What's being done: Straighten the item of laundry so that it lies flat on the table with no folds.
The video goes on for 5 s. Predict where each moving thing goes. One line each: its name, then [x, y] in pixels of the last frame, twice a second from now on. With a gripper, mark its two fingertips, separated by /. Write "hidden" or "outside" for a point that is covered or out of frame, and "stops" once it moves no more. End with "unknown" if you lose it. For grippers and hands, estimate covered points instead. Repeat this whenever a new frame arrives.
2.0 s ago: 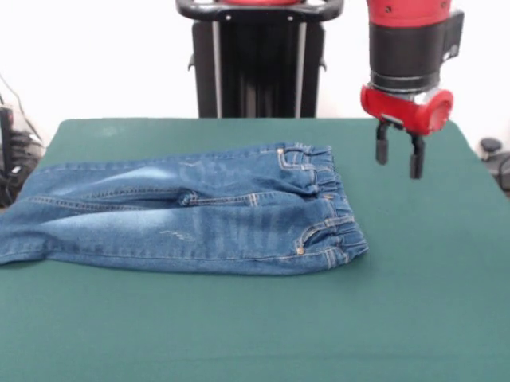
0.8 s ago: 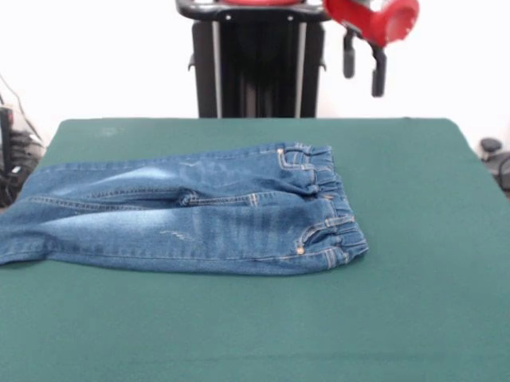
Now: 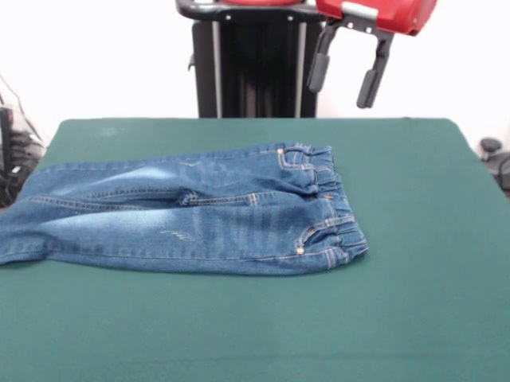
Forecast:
gripper: [361, 110]/[324, 97] [340, 124]/[306, 110] [299, 133]/[269, 118] [308, 153]/[279, 138] [349, 182]/[320, 166] [372, 188]/[343, 172] [351, 192]/[324, 176] [337, 219]/[312, 203] [336, 232]/[311, 218] [324, 215]/[295, 203] [344, 205]/[313, 196]

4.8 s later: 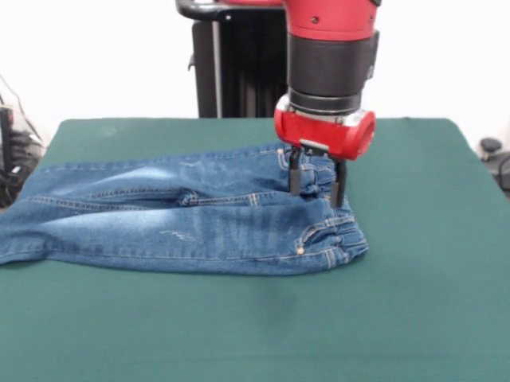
gripper: [335, 207]/[305, 197] [368, 199]/[336, 192] [374, 198]/[344, 192] [378, 201]/[351, 198] [382, 205]/[355, 202] [380, 203]/[354, 200] [373, 196]/[346, 192] [368, 193]/[341, 189] [361, 196]/[335, 191] [360, 198]/[336, 193] [358, 199]/[358, 199]

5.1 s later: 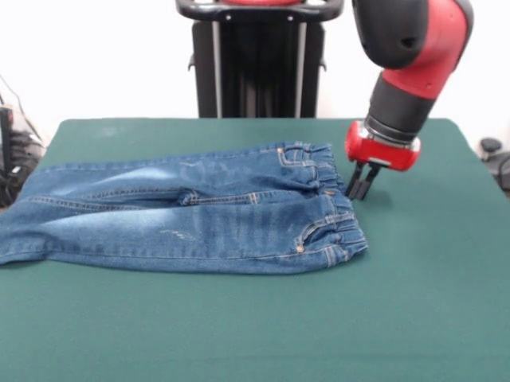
gripper: [358, 199]/[358, 199] [357, 199]/[357, 199] [358, 198]/[334, 189] [364, 172]/[338, 163] [384, 154]/[357, 147] [395, 153]/[367, 145] [368, 164]/[342, 155] [323, 179]/[299, 168] [309, 202]/[286, 190] [308, 204]/[285, 193] [309, 206]/[288, 195]

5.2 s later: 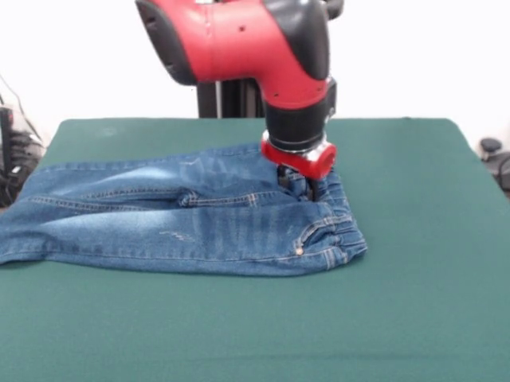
blue jeans: [189, 213] [190, 214] [192, 214] [193, 215] [202, 218] [240, 223] [312, 225] [345, 224] stops
gripper: [310, 206]/[289, 196] [317, 209]/[298, 199] [321, 210]/[302, 200] [322, 212]/[304, 202] [332, 215]/[316, 205] [395, 224]/[378, 214] [490, 226]/[470, 220] outside outside/[489, 199] [464, 188]/[436, 180] [370, 182]/[350, 173]

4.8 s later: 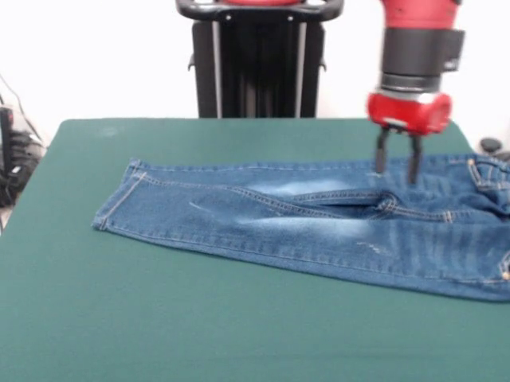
gripper: [405, 183]/[382, 175] [337, 183]/[320, 173] [291, 198]/[277, 184] [240, 194]/[229, 179] [160, 151]/[156, 137] [115, 129]/[115, 115] [118, 153]/[114, 139] [112, 184]/[107, 170] [114, 209]/[108, 194] [148, 230]/[140, 215] [168, 247]/[157, 232]

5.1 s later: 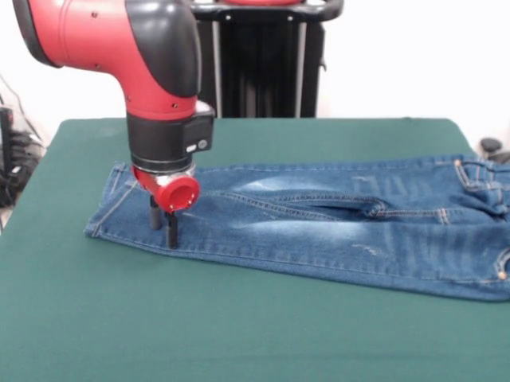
gripper: [169, 247]/[158, 232] [168, 246]/[155, 233] [167, 251]/[148, 244] [155, 247]/[136, 239] [129, 215]/[115, 203] [107, 198]/[95, 188] [138, 210]/[124, 200] [160, 213]/[144, 204] [181, 215]/[163, 206] [170, 210]/[152, 201] [155, 195]/[137, 185]

